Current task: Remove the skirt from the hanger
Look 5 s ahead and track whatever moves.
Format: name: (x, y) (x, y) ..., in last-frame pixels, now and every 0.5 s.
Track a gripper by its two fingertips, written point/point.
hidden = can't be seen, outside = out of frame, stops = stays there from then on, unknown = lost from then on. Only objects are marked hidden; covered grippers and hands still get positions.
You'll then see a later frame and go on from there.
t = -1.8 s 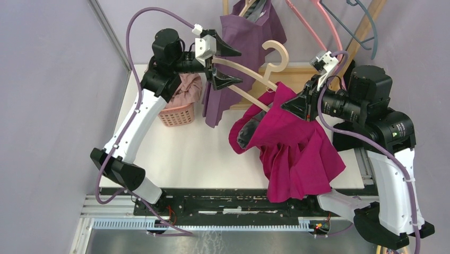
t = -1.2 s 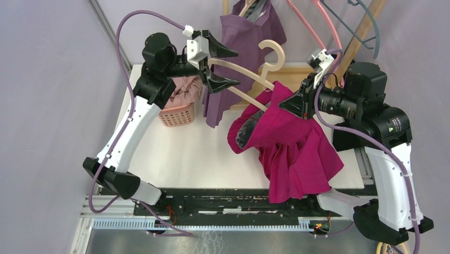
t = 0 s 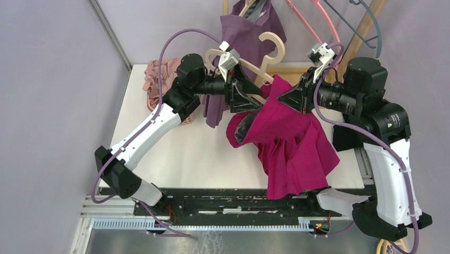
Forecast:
magenta skirt: (288, 138) (287, 135) (286, 136) (286, 137) (286, 138) (288, 139) (288, 137) (290, 134) (297, 131) (298, 129) (285, 125)
beige wooden hanger: (256, 79) (255, 78) (253, 78) (252, 78) (252, 79) (256, 80) (255, 80) (254, 79) (254, 84) (252, 91) (241, 98)
robot's left gripper: (261, 91)/(261, 106) (258, 85)/(261, 101) (258, 82)/(262, 104) (267, 91)/(265, 114) (271, 99)/(263, 122) (278, 106)/(273, 127) (273, 105)/(274, 128) (263, 82)/(275, 104) (268, 91)/(268, 91) (266, 88)/(267, 89) (245, 94)/(245, 95)
robot's right gripper: (278, 97)/(279, 96) (278, 95)/(279, 94) (277, 95)/(278, 94) (277, 96)/(278, 95) (276, 96)/(277, 95) (276, 96)/(277, 95) (273, 98)/(274, 97) (272, 95)/(273, 95) (273, 94)/(274, 93) (273, 92)/(274, 91) (275, 89)/(279, 84)

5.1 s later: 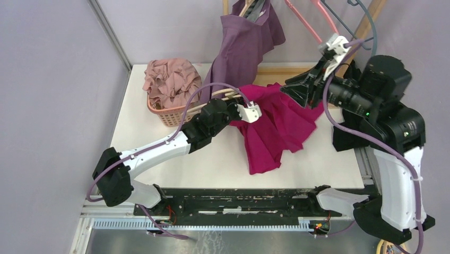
magenta skirt: (275, 122) (284, 127) (284, 137) (282, 143) (283, 143) (284, 143) (284, 144) (284, 143) (286, 140) stops
beige wooden hanger: (235, 100) (232, 102) (233, 106) (240, 108) (243, 109) (245, 108) (246, 107) (247, 105) (248, 100) (249, 96) (248, 91)
robot's left gripper: (239, 96)/(239, 97) (244, 100)/(244, 101) (247, 113)/(247, 114) (251, 119)/(251, 119) (253, 119)/(253, 120) (254, 120)/(254, 121) (254, 121)/(254, 122) (254, 120)/(254, 121) (256, 117)/(256, 118) (257, 110)/(257, 112) (262, 101)/(262, 101)
robot's right gripper: (280, 86)/(284, 81) (271, 80)/(274, 76) (265, 74)/(268, 71) (251, 89)/(253, 85) (248, 94)/(250, 91) (246, 88)/(246, 88) (242, 91)/(246, 83) (243, 89)/(243, 89) (247, 80)/(247, 79) (246, 74)/(246, 74) (249, 65)/(249, 65)

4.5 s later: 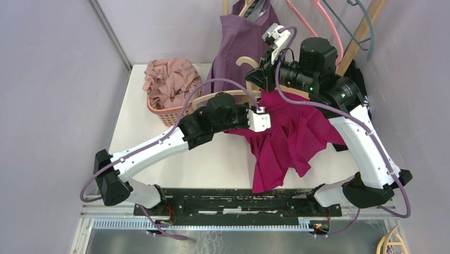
magenta skirt: (288, 135) (285, 137) (283, 139) (284, 139) (289, 135) (283, 137) (275, 141) (281, 121) (287, 118) (285, 106) (276, 110)
beige wooden hanger: (249, 96) (248, 91) (247, 85) (246, 81) (245, 76) (245, 67) (250, 55) (262, 41) (265, 38) (260, 38) (246, 39)
robot's left gripper: (257, 110)/(258, 112) (262, 101)/(262, 101) (261, 108)/(261, 108) (271, 114)/(271, 114) (284, 106)/(284, 106) (288, 115)/(288, 115) (282, 114)/(282, 114) (284, 108)/(284, 108) (295, 96)/(295, 96) (292, 82)/(292, 82) (277, 92)/(277, 92)
robot's right gripper: (246, 74)/(246, 74) (249, 65)/(249, 65) (251, 63)/(251, 63) (243, 58)/(243, 57) (244, 51)/(244, 51) (242, 47)/(242, 47) (258, 29)/(258, 29) (278, 15)/(279, 15) (287, 16)/(287, 16) (282, 16)/(282, 16) (276, 21)/(276, 21)

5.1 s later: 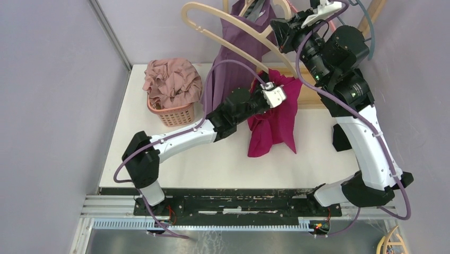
magenta skirt: (274, 111) (273, 110) (272, 109) (266, 112) (255, 118) (254, 123) (253, 127) (253, 132) stops
beige wooden hanger: (244, 39) (236, 41) (228, 43) (220, 43) (214, 41) (206, 46) (219, 35) (233, 23) (242, 23) (243, 21) (246, 20)
robot's left gripper: (277, 92)/(277, 92) (276, 85)/(276, 85) (285, 78)/(285, 78) (273, 91)/(275, 95) (270, 98)/(270, 98) (255, 103)/(258, 106) (246, 97)/(253, 107) (230, 117)/(240, 130) (232, 117)/(233, 117) (242, 118)/(249, 131) (246, 135)/(253, 146)
robot's right gripper: (273, 18)/(273, 18) (243, 16)/(243, 16) (241, 7)/(241, 7) (235, 14)/(236, 14) (233, 10)/(233, 10) (233, 15)/(233, 15) (232, 11)/(232, 10) outside outside outside outside

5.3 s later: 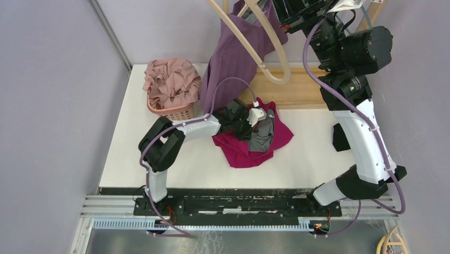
magenta skirt: (252, 134) (240, 110) (185, 61) (179, 70) (173, 79) (170, 85) (171, 83) stops
beige wooden hanger: (250, 21) (258, 30) (279, 34) (282, 34) (285, 34) (289, 34) (294, 35) (299, 36) (299, 29) (299, 22) (296, 18)
robot's left gripper: (249, 138)/(250, 138) (235, 87)/(235, 88) (169, 21)/(169, 21) (155, 40)/(155, 40) (170, 70)/(171, 70) (176, 89)/(176, 89) (180, 84)/(181, 85) (174, 70)/(186, 72) (172, 60)/(185, 63) (168, 59)/(181, 61) (166, 64)/(179, 66)
robot's right gripper: outside outside (286, 0)/(286, 0) (293, 3)/(294, 3) (294, 7)/(295, 7) (298, 10)/(299, 10) (304, 11)/(304, 11) (308, 15)/(309, 15) (312, 14)/(312, 13) outside outside

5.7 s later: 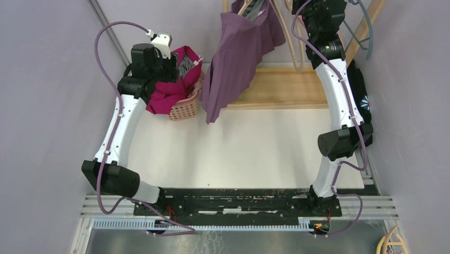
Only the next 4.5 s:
beige wooden hanger: (292, 12) (290, 10) (289, 9) (298, 11) (289, 17) (272, 80) (265, 104) stops
robot's left gripper: (166, 69)/(179, 71) (164, 68)/(177, 70) (161, 68)/(175, 70) (161, 69)/(175, 71) (162, 73)/(175, 75) (160, 74)/(172, 76) (166, 76)/(179, 78) (185, 43)/(198, 48) (225, 23)/(237, 29) (241, 38)/(252, 44)
robot's right gripper: outside outside outside outside outside outside (260, 7)/(271, 4) (250, 10)/(261, 7) (254, 8)/(266, 5) (252, 11)/(263, 8)

